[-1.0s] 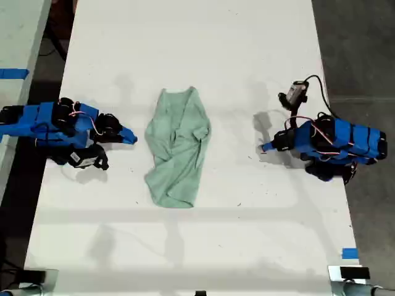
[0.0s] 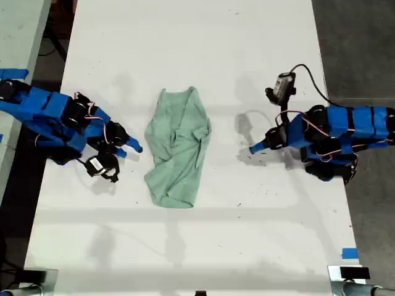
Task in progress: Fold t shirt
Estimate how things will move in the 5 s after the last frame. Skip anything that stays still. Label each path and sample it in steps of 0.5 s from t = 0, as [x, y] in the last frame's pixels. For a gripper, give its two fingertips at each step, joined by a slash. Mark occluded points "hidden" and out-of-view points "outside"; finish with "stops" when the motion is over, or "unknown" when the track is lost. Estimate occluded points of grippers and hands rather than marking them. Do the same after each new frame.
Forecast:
green t-shirt: [178, 148] [178, 148] [178, 149] [179, 147] [182, 145] [188, 124] [191, 115] [193, 115] stops
robot's left gripper: [130, 157]/[138, 154] [159, 195]/[170, 199] [151, 195]/[163, 201] [167, 198]/[167, 198] [170, 184]/[170, 184] [176, 119]/[176, 119] [171, 120]/[180, 122] [168, 98]/[184, 98] [148, 96]/[163, 94] [134, 145]/[137, 144] [134, 152]/[134, 152]
robot's right gripper: [261, 148]/[255, 149] [208, 172]/[198, 178] [196, 186]/[186, 193] [197, 191]/[196, 192] [188, 176]/[187, 178] [189, 112]/[188, 113] [204, 107]/[201, 108] [210, 95]/[197, 99] [239, 93]/[224, 97] [273, 146]/[268, 147] [268, 164]/[266, 165]

